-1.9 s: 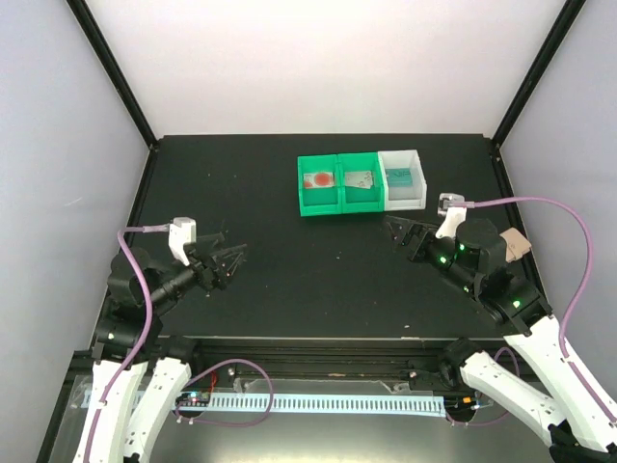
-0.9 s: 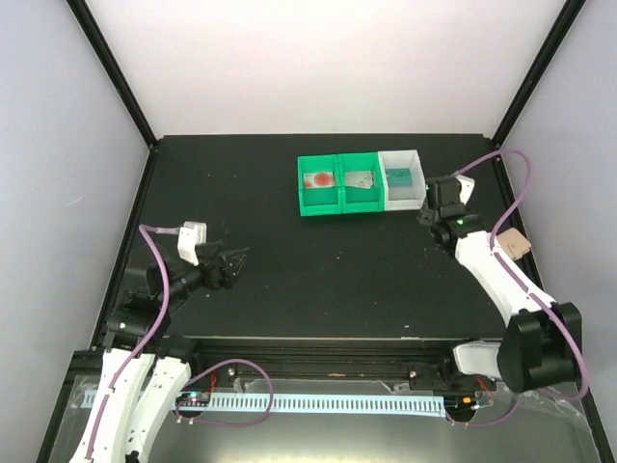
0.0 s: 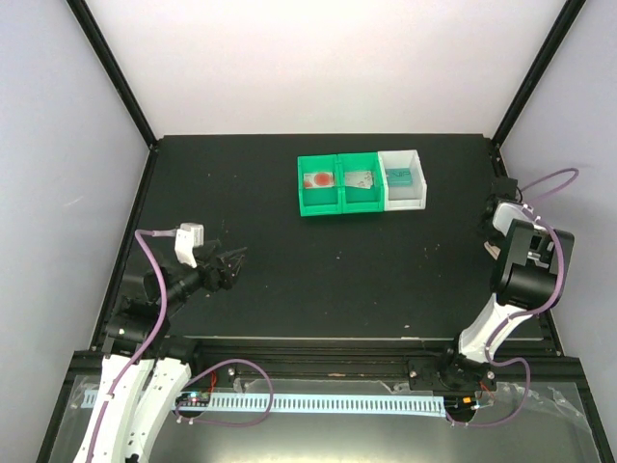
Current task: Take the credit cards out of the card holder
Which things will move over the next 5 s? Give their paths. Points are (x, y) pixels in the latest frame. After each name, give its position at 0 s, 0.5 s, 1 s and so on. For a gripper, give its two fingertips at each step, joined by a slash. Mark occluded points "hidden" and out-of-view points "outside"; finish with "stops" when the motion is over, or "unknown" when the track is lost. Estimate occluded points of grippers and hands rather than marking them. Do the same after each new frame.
beige card holder: (507, 247) (505, 248) (496, 250) (453, 251) (405, 258) (377, 262) stops
right gripper: (484, 225)/(481, 236) (480, 228)/(480, 240) (472, 231)/(474, 243) (433, 238)/(438, 248) (386, 254)/(394, 262) (360, 258)/(367, 264) (355, 258)/(363, 264) (356, 262)/(364, 267) stops

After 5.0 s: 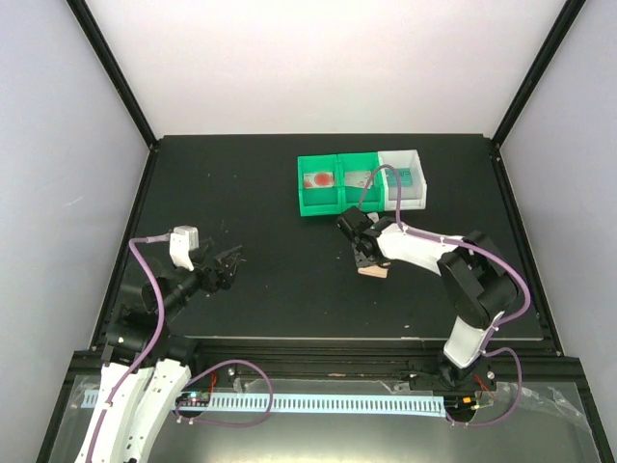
beige card holder: (374, 261) (376, 260) (373, 261) (337, 263) (317, 269) (305, 269) (300, 266) (299, 267) (302, 277) (302, 284) (292, 287)
left gripper: (242, 245)/(245, 259) (241, 246)/(244, 259) (244, 246)/(245, 257) (257, 256)/(256, 262) (269, 266)/(268, 271) (288, 272)/(287, 276) (294, 272)/(293, 276) (293, 273)/(292, 277) (289, 277)/(289, 281) stops
right gripper: (357, 263)/(365, 267) (360, 264)/(368, 267) (358, 266)/(365, 269) (329, 258)/(335, 268) (316, 259)/(320, 268) (308, 260)/(312, 267) (303, 261)/(306, 266) (310, 261)/(312, 268) (313, 264)/(315, 271) (308, 265)/(310, 271) (297, 266)/(299, 271)

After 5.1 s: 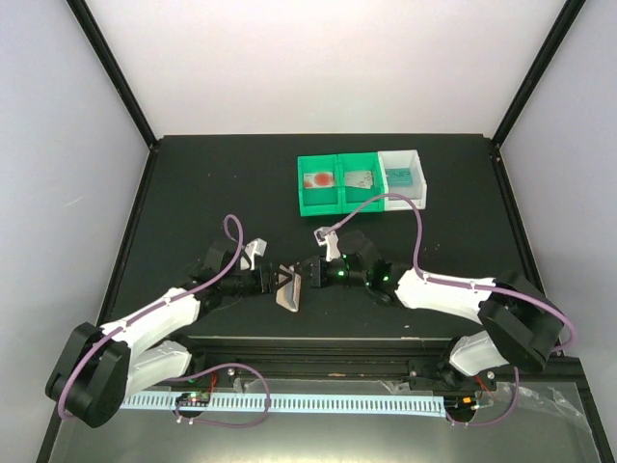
beige card holder: (288, 288) (294, 290) (302, 289) (303, 289) (305, 289) (305, 290) stops
left gripper: (292, 276)/(290, 281) (287, 281)/(286, 285) (285, 284)/(284, 287) (291, 282)/(290, 286) (296, 281)/(295, 285) (294, 283)/(293, 287) (291, 285)/(290, 289) stops
right gripper: (294, 266)/(296, 271) (311, 275)/(313, 280) (334, 280)/(335, 284) (333, 272)/(334, 280) (330, 268)/(331, 278) (317, 277)/(318, 282) (321, 281)/(322, 285) (313, 279)/(314, 283) (304, 281)/(305, 285) stops

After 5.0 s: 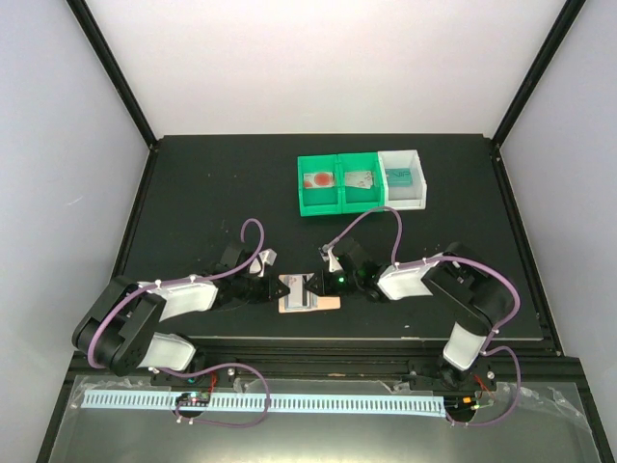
white patterned credit card: (298, 291) (300, 291) (301, 291) (304, 290) (308, 289) (312, 288) (319, 285) (320, 278) (315, 269) stops
left gripper: (290, 288)/(289, 292) (290, 289)/(289, 293) (290, 289)/(289, 293) (289, 289)/(288, 293) (289, 289)/(288, 293) (289, 289)/(288, 293) (288, 277)/(287, 281) (293, 271)/(296, 282) (303, 277)/(313, 297) (312, 275)/(314, 288) (314, 275)/(316, 284)
right gripper: (305, 284)/(306, 287) (306, 284)/(307, 288) (308, 284)/(309, 288) (310, 284)/(311, 288) (314, 282)/(315, 286) (318, 281)/(318, 284) (324, 277)/(325, 281) (326, 270)/(327, 274) (323, 262)/(324, 266) stops

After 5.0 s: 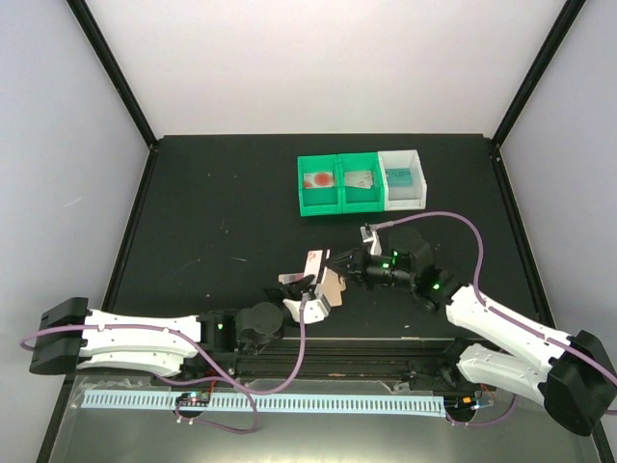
white patterned credit card: (316, 267) (312, 264) (303, 253) (312, 257) (310, 257) (309, 257) (307, 255) (309, 249) (321, 224) (358, 176) (362, 176)
left gripper: (314, 275)/(316, 285) (306, 270)/(307, 274) (294, 256)/(294, 259) (300, 258)/(300, 262) (298, 258)/(298, 262) (296, 258)/(296, 261) (295, 256)/(295, 260) (294, 256)/(294, 260) (287, 259)/(289, 264) (286, 263)/(284, 273) (284, 269)/(283, 275)
right gripper: (324, 261)/(325, 265) (325, 261)/(325, 265) (330, 257)/(330, 261) (329, 260)/(329, 264) (328, 260)/(328, 264) (327, 260)/(327, 263) (324, 260)/(324, 264) (326, 254)/(326, 258) (336, 232)/(336, 236) (365, 180)/(365, 184) (367, 177)/(367, 181)

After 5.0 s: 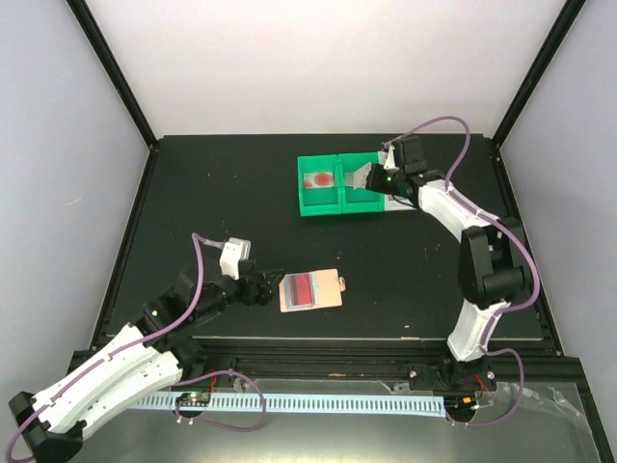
left gripper: (284, 269)/(283, 275) (283, 269)/(282, 275) (283, 269)/(282, 275) (286, 270)/(285, 276) (292, 276)/(292, 280) (298, 278)/(298, 283) (297, 282)/(297, 287) (291, 279)/(291, 283) (290, 278)/(290, 282) (297, 281)/(297, 284) (301, 280)/(301, 284)
right gripper: (367, 176)/(367, 181) (359, 173)/(359, 178) (356, 170)/(357, 178) (360, 163)/(360, 175) (366, 165)/(365, 173) (366, 227)/(365, 235) (326, 268)/(326, 274) (315, 281)/(315, 286) (309, 291)/(308, 297) stops

